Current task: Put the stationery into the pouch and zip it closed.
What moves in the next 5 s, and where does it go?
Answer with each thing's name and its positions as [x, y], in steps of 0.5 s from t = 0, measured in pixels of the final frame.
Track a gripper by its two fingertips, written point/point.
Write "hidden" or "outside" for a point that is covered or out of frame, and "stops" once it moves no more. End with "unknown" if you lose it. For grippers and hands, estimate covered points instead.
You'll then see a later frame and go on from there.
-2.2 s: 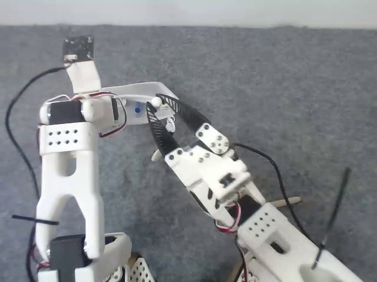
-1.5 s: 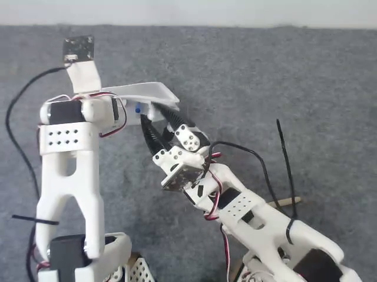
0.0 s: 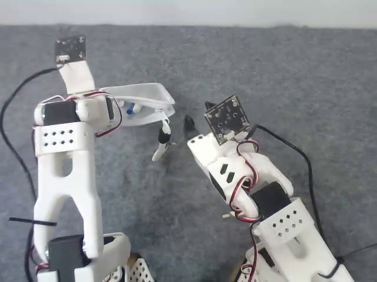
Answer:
beige pen: [262, 208] [262, 208] [262, 208] [262, 208] [262, 208] [263, 207] [264, 205] [266, 208] [268, 210] [266, 209] [254, 185]
right gripper: [186, 115]/[206, 102] [226, 145]/[246, 136] [258, 169]/[279, 166] [267, 183]/[286, 185] [273, 187]/[292, 196] [277, 189]/[293, 200] [281, 191]/[294, 205] [281, 191]/[291, 202] [281, 191]/[289, 196] [279, 186]/[287, 192] [266, 152]/[276, 152]

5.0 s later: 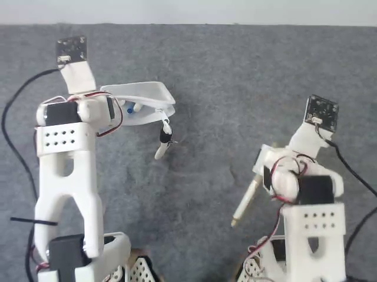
beige pen: [254, 185] [230, 156] [197, 129] [182, 96] [166, 85] [155, 93] [144, 104] [138, 109] stops
pastel pen with white cap: [138, 106] [138, 106] [138, 106] [138, 106] [138, 106] [135, 106] [131, 105] stops
blue pen: [132, 107] [132, 107] [132, 107] [132, 107] [132, 107] [128, 107] [123, 106] [120, 106] stops
right gripper: [266, 152]/[276, 152] [235, 125]/[247, 127] [200, 100]/[214, 100] [185, 72]/[200, 72] [168, 62]/[182, 61] [153, 83]/[166, 75] [138, 110]/[151, 94] [135, 130]/[149, 110] [160, 136]/[181, 114] [166, 152]/[186, 133] [155, 141]/[175, 123]

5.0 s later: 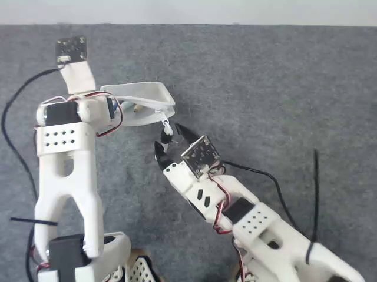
translucent zipper pouch: [131, 105] [131, 105] [131, 105] [131, 105] [131, 105] [131, 105] [133, 105] [135, 105] [151, 107] [168, 112] [191, 131]
blue pen: [120, 106] [120, 106] [120, 106] [120, 106] [120, 106] [120, 106] [120, 106] [122, 106] [147, 111] [170, 116] [189, 124]
left gripper: [101, 111]/[104, 115] [101, 111]/[104, 115] [101, 111]/[104, 115] [101, 111]/[104, 115] [101, 111]/[104, 115] [101, 111]/[104, 115] [103, 111]/[106, 114] [105, 110]/[108, 114] [126, 109]/[129, 114] [144, 108]/[150, 115] [150, 106]/[173, 120]
right gripper: [155, 141]/[175, 123] [155, 136]/[170, 126] [154, 131]/[164, 129] [154, 130]/[172, 123] [154, 135]/[169, 124] [153, 133]/[167, 122] [154, 134]/[166, 125] [156, 139]/[166, 131] [162, 158]/[170, 149] [167, 174]/[174, 165] [169, 181]/[177, 170]

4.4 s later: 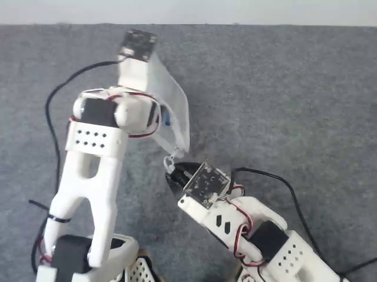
translucent zipper pouch: [163, 108] [186, 127] [209, 142] [225, 138] [229, 138] [233, 138] [236, 138] [236, 138] [236, 135] [237, 130] [238, 129]
beige pen: hidden hidden [194, 132] [197, 133] [199, 136] [202, 138] [203, 139] [203, 139] [205, 139] [208, 138] [209, 138]
pastel pen with white cap: hidden hidden [190, 132] [203, 131] [205, 134] [208, 136] [209, 137] [209, 137] [210, 136] [214, 133] [216, 133]
blue pen: [167, 115] [185, 123] [202, 129] [209, 130] [214, 133] [218, 137] [220, 139] [220, 138] [220, 137] hidden hidden
left gripper: [143, 108]/[145, 114] [149, 106]/[169, 119] [150, 110]/[183, 130] [136, 133]/[171, 159] [155, 137]/[189, 166] [174, 140]/[206, 173] [191, 144]/[217, 175] [200, 146]/[217, 168] [202, 146]/[213, 159] [202, 145]/[208, 153] [203, 145]/[212, 155]
right gripper: [166, 173]/[174, 164] [169, 179]/[176, 169] [176, 181]/[184, 170] [199, 168]/[208, 159] [206, 165]/[216, 157] [213, 163]/[224, 155] [217, 161]/[229, 153] [217, 161]/[229, 153] [219, 154]/[232, 147] [226, 137]/[238, 131] [229, 130]/[241, 125]

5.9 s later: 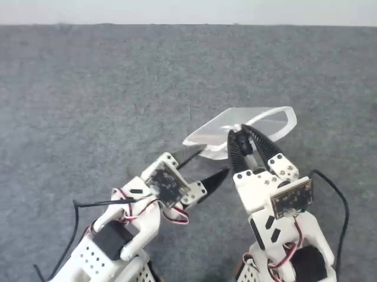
translucent zipper pouch: [242, 132] [239, 128] [236, 125] [231, 121] [230, 118] [231, 119] [230, 118] [265, 127] [261, 132] [247, 131] [244, 130]
beige pen: [210, 139] [209, 139] [209, 139] hidden hidden hidden hidden [253, 144] [244, 146] hidden hidden
pastel pen with white cap: [217, 135] [217, 134] [216, 133] hidden hidden hidden hidden [249, 135] [243, 137] hidden hidden
blue pen: hidden hidden hidden [221, 124] [224, 123] hidden hidden [249, 128] [244, 129] hidden hidden
left gripper: [207, 145]/[230, 168] [212, 145]/[227, 162] [217, 146]/[224, 156] [209, 141]/[214, 151] [205, 138]/[210, 147] [205, 139]/[211, 147] [201, 136]/[207, 144] [193, 135]/[196, 138] [190, 136]/[202, 143] [188, 149]/[221, 172] [200, 155]/[235, 185]
right gripper: [230, 130]/[242, 124] [234, 128]/[246, 122] [237, 126]/[250, 121] [241, 121]/[254, 116] [249, 107]/[261, 103] [262, 99]/[274, 97] [278, 86]/[292, 84] [322, 81]/[334, 84] [291, 87]/[303, 88] [254, 96]/[266, 93] [247, 98]/[259, 95]

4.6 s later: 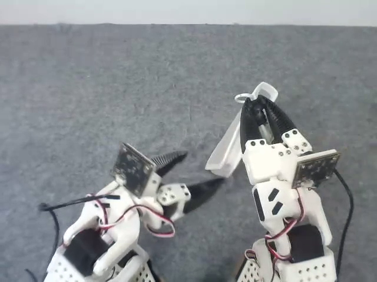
translucent zipper pouch: [244, 130] [244, 130] [239, 129] [228, 130] [222, 129] [224, 126] [217, 121] [195, 112] [181, 115] [169, 120] [158, 125]
beige pen: hidden hidden hidden hidden hidden hidden hidden [193, 139] [184, 139] [172, 140] [160, 140]
pastel pen with white cap: hidden hidden hidden hidden hidden hidden hidden [199, 129] [191, 131] [181, 134] [171, 137]
blue pen: hidden hidden hidden hidden hidden hidden hidden [205, 125] [197, 127] [186, 129] [176, 132]
left gripper: [188, 152]/[226, 179] [203, 155]/[238, 186] [207, 138]/[234, 159] [201, 140]/[219, 147] [199, 139]/[210, 141] [200, 138]/[209, 142] [185, 134]/[199, 137] [160, 124]/[180, 126] [142, 122]/[164, 123] [127, 122]/[149, 121] [112, 122]/[134, 120]
right gripper: [247, 98]/[259, 95] [247, 98]/[259, 95] [240, 101]/[252, 98] [250, 96]/[261, 93] [261, 85]/[274, 82] [272, 76]/[285, 75] [266, 91]/[292, 90] [236, 109]/[263, 103] [227, 113]/[247, 107] [223, 113]/[236, 109] [220, 113]/[225, 112]

